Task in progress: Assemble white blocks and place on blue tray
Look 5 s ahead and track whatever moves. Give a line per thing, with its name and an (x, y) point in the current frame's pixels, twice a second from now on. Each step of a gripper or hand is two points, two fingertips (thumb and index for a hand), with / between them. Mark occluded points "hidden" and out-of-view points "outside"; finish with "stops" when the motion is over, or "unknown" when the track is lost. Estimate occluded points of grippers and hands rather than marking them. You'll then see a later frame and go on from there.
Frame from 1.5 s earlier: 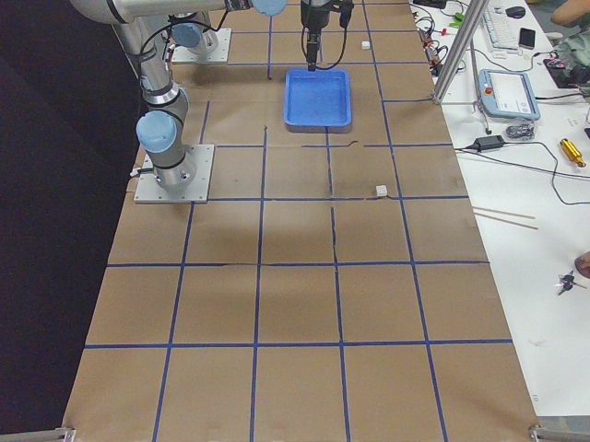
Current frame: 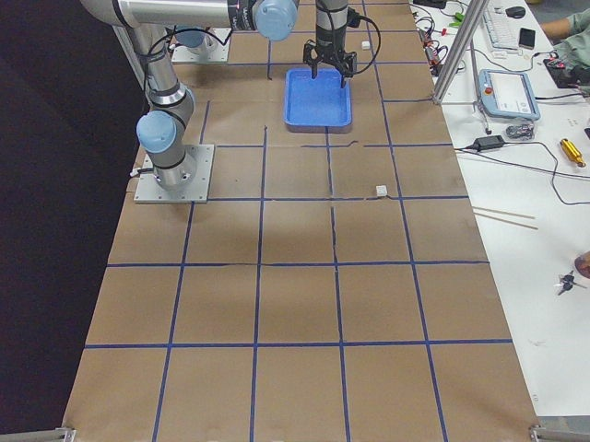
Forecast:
white block: (366, 44) (366, 44) (366, 44) (366, 44) (366, 44) (366, 44) (366, 44) (366, 44) (363, 42) (352, 51) (334, 70)
robot's left gripper: outside outside/(309, 1) (340, 8)/(326, 14) (356, 21)/(340, 26) (363, 32)/(345, 35) (371, 38)/(353, 41) (371, 45)/(354, 47) (368, 46)/(359, 47) (367, 40)/(359, 41) (357, 53)/(349, 54) (333, 77)/(325, 77)
robot's right gripper: (316, 79)/(343, 88) (329, 111)/(359, 114) (355, 142)/(386, 140) (372, 162)/(401, 160) (374, 184)/(400, 182) (371, 194)/(396, 192) (368, 193)/(392, 191) (368, 193)/(390, 191) (369, 193)/(390, 191) (373, 192)/(386, 191) (376, 192)/(386, 191)

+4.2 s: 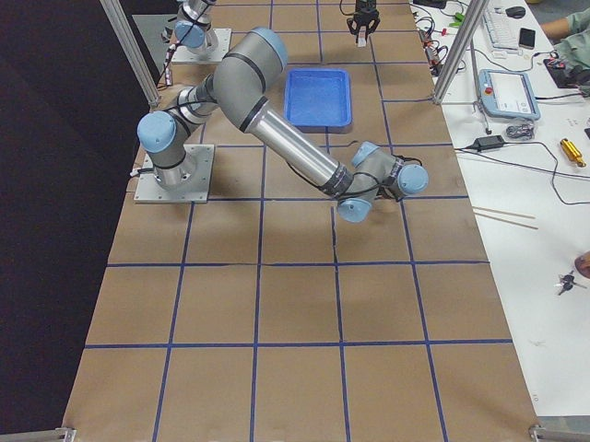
white block: hidden hidden hidden hidden hidden (361, 132) (353, 115) (345, 98) hidden hidden hidden
white block: (361, 41) (343, 60) (325, 79) (313, 93) hidden hidden hidden hidden hidden hidden hidden
robot's left gripper: (364, 44)/(357, 44) (345, 65)/(337, 65) (323, 87)/(316, 87) (316, 95)/(308, 95) (319, 96)/(307, 96) (323, 73)/(302, 74) (316, 24)/(298, 28) outside/(303, 4) outside stops
robot's right gripper: (370, 193)/(388, 191) (374, 192)/(385, 191) (378, 191)/(387, 190) (382, 180)/(392, 179) (374, 152)/(384, 152) (352, 131)/(363, 130) (347, 114)/(357, 114) (341, 97)/(350, 98) (327, 97)/(335, 98) (319, 96)/(328, 96) (315, 100)/(323, 100)

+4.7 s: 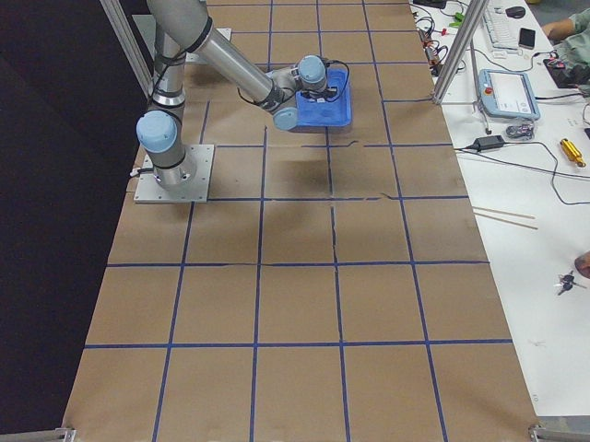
human hand: (550, 35)/(548, 30) (550, 34)/(547, 29) (550, 33)/(547, 28) (548, 31)/(545, 26) (543, 25)/(540, 21) outside outside outside outside outside outside

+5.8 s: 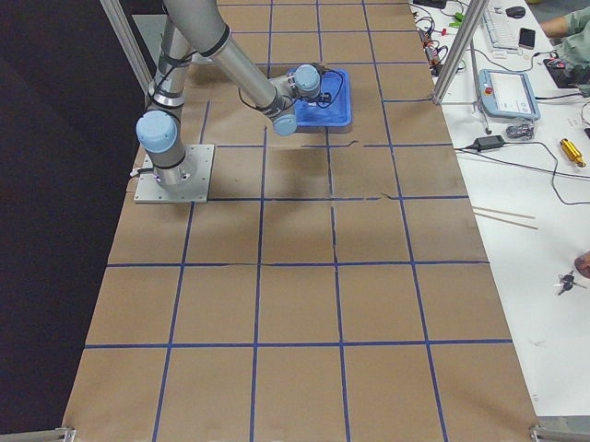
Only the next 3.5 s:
robot's right gripper: (303, 99)/(323, 102) (304, 97)/(324, 100) (304, 91)/(325, 95) (309, 87)/(330, 95) (323, 86)/(340, 100) (330, 77)/(339, 96) (327, 62)/(329, 81) (322, 58)/(323, 76)

